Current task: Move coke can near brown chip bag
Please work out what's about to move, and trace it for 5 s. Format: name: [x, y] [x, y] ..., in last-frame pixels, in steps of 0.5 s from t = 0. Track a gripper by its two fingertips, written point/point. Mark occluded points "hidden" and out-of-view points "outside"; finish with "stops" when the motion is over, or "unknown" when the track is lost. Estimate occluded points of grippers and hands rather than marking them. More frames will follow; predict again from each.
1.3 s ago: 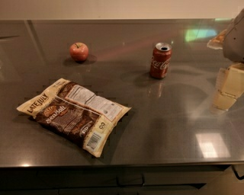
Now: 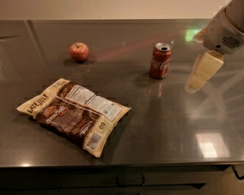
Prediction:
red Coca-Cola can: [161, 61] [161, 61] [161, 61] [161, 61] [161, 61] [160, 61] [155, 64] [147, 67] [138, 75] [131, 84] [128, 90]
robot gripper with beige fingers: [189, 91]/[194, 39] [175, 83]/[184, 37] [162, 78]/[172, 41] [156, 73]/[165, 44] [152, 69]/[160, 46] [154, 65]/[159, 51] [151, 66]/[154, 53] [144, 69]/[147, 55] [136, 77]/[139, 61] [129, 87]/[131, 69] [125, 93]/[127, 74]

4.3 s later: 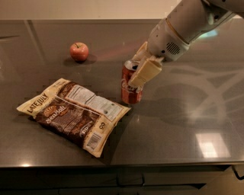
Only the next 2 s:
red Coca-Cola can: [132, 82] [129, 88] stops
robot gripper with beige fingers: [130, 85]/[132, 67] [127, 91]/[128, 72] [125, 93]/[126, 74] [126, 95]/[126, 69] [130, 105]/[127, 56]

